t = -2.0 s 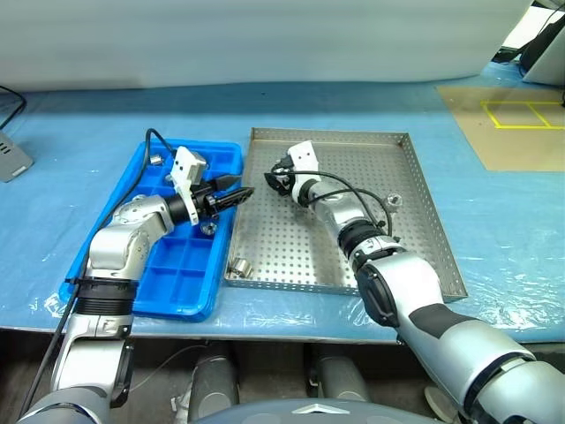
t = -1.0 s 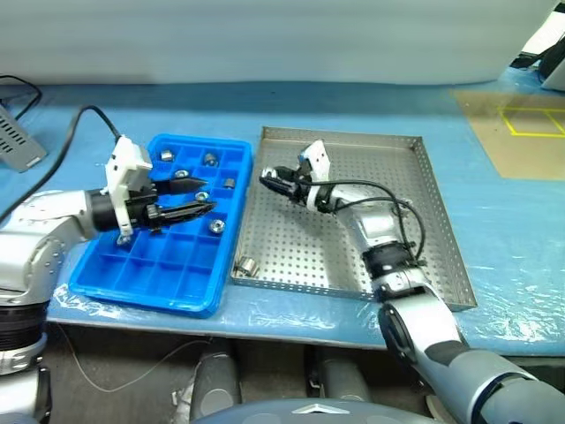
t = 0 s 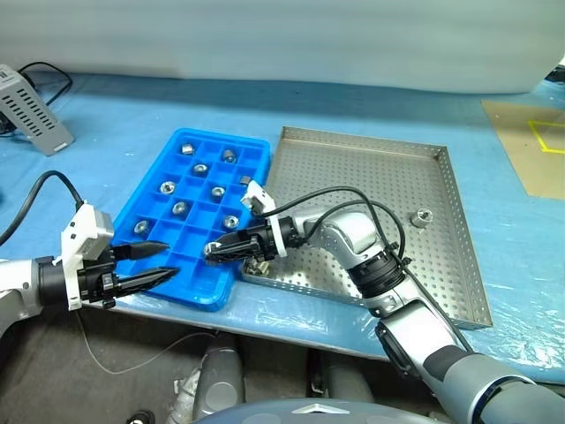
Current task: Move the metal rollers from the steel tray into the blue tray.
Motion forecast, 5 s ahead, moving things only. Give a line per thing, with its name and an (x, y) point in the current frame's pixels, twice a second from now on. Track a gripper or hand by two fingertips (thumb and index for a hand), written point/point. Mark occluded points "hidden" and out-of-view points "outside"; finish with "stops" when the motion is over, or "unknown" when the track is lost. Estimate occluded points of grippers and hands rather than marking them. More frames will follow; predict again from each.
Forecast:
metal roller: (213, 251) (207, 271) (206, 272) (193, 280) (194, 280) (189, 283) (196, 279) (210, 271) (209, 270) (206, 271) (202, 273)
metal roller: (422, 217) (423, 218) hidden hidden (390, 204) (368, 197) (236, 194) (194, 224) (192, 240) (191, 240) (187, 241)
metal roller: (259, 265) (260, 264) (256, 263) (244, 266) (244, 266) (239, 268) (246, 266) (261, 265) (259, 264) (256, 263) (253, 264)
left gripper: (169, 246)/(180, 269) (181, 228)/(190, 251) (246, 201)/(256, 220) (290, 193)/(300, 211) (289, 194)/(298, 212) (270, 190)/(280, 208) (203, 205)/(210, 226) (154, 211)/(171, 229) (183, 202)/(199, 220) (227, 194)/(238, 213) (233, 198)/(243, 216)
right gripper: (205, 258)/(213, 243) (202, 249)/(215, 223) (308, 177)/(331, 163) (372, 187)/(402, 182) (371, 201)/(393, 197) (355, 195)/(373, 192) (225, 202)/(235, 187) (183, 234)/(194, 217) (199, 215)/(211, 196) (236, 182)/(250, 165) (254, 217)/(264, 201)

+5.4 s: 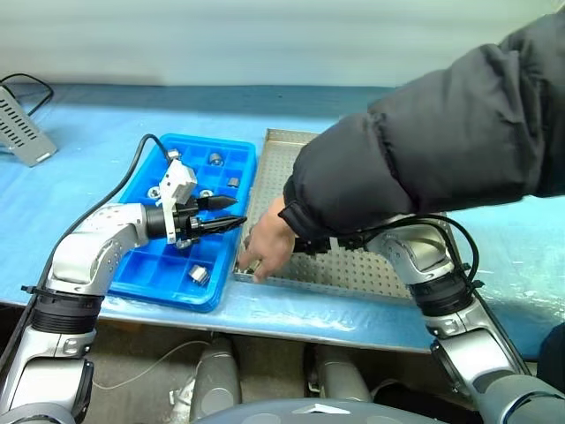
metal roller: (199, 274) (199, 275) (195, 277) (194, 279) (194, 279) (194, 279) (193, 280) (192, 280) (194, 280) (199, 276) (212, 268)
metal roller: (184, 242) (185, 244) (182, 247) (180, 248) (180, 248) (180, 248) (180, 249) (179, 249) (180, 249) (186, 245) (201, 238)
metal roller: (251, 264) (306, 228) (352, 206) (348, 206) (347, 207) (348, 206) (347, 205) (349, 204) (316, 203) (236, 203) (208, 207)
left gripper: (237, 201)/(247, 218) (244, 195)/(253, 213) (252, 189)/(261, 208) (253, 189)/(263, 207) (255, 190)/(265, 207) (255, 189)/(265, 206) (255, 189)/(265, 205) (255, 190)/(265, 206) (233, 196)/(243, 215) (184, 203)/(194, 224) (127, 199)/(148, 213)
right gripper: (267, 245)/(276, 230) (314, 235)/(329, 223) (356, 231)/(375, 223) (339, 210)/(359, 203) (329, 197)/(350, 190) (333, 187)/(356, 180) (332, 193)/(358, 186) (331, 201)/(354, 195) (302, 204)/(319, 196) (224, 211)/(237, 195) (196, 215)/(210, 199)
human hand: (256, 279)/(240, 268) (311, 237)/(297, 232) (362, 201)/(344, 201) (486, 264)/(475, 256) outside outside outside outside outside outside outside

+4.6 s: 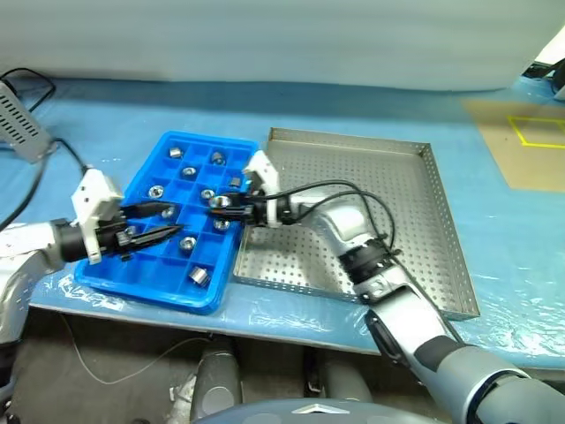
metal roller: (200, 276) (215, 266) (208, 269) (210, 267) (209, 266) (207, 266) (204, 267) stops
metal roller: (187, 245) (204, 236) (199, 238) hidden hidden hidden hidden (192, 238) stops
metal roller: (220, 203) (205, 208) (180, 206) (174, 234) (165, 258) (167, 262) (174, 262) (180, 262) stops
left gripper: (174, 205)/(184, 226) (116, 197)/(139, 210) (123, 189)/(145, 203) (126, 197)/(148, 209) (133, 199)/(152, 212) (156, 194)/(173, 206) (187, 183)/(203, 196) (218, 173)/(233, 185) (230, 176)/(245, 186) (240, 173)/(252, 185) (241, 171)/(254, 182)
right gripper: (208, 212)/(221, 195) (193, 216)/(207, 201) (169, 215)/(182, 198) (163, 246)/(176, 225) (153, 274)/(166, 249) (187, 252)/(201, 229) (247, 209)/(265, 193) (307, 166)/(328, 157) (316, 174)/(338, 169) (320, 179)/(343, 176) (325, 180)/(347, 177)

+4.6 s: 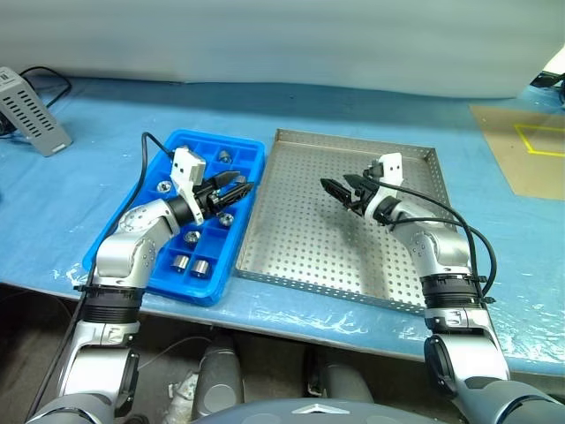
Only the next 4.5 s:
metal roller: (200, 268) (200, 268) (199, 269) (199, 270) (199, 271) (199, 272) (199, 271) (201, 271) (214, 265) (226, 260)
metal roller: (192, 238) (191, 238) (190, 239) (190, 240) (190, 240) (189, 241) (191, 240) (193, 240) (207, 235) (221, 229)
metal roller: (180, 262) (179, 263) (179, 264) (178, 264) (178, 266) (178, 267) (179, 266) (181, 265) (195, 258) (208, 251)
left gripper: (240, 173)/(253, 184) (241, 170)/(255, 181) (243, 168)/(256, 179) (243, 165)/(258, 178) (240, 162)/(262, 179) (239, 165)/(261, 183) (231, 174)/(252, 193) (225, 173)/(248, 191) (177, 188)/(209, 204) (129, 204)/(169, 216)
right gripper: (320, 179)/(343, 176) (326, 181)/(349, 177) (331, 182)/(355, 178) (335, 182)/(359, 178) (333, 179)/(359, 176) (323, 189)/(348, 182) (321, 197)/(343, 188) (306, 196)/(328, 187) (243, 201)/(261, 184) (180, 207)/(194, 182)

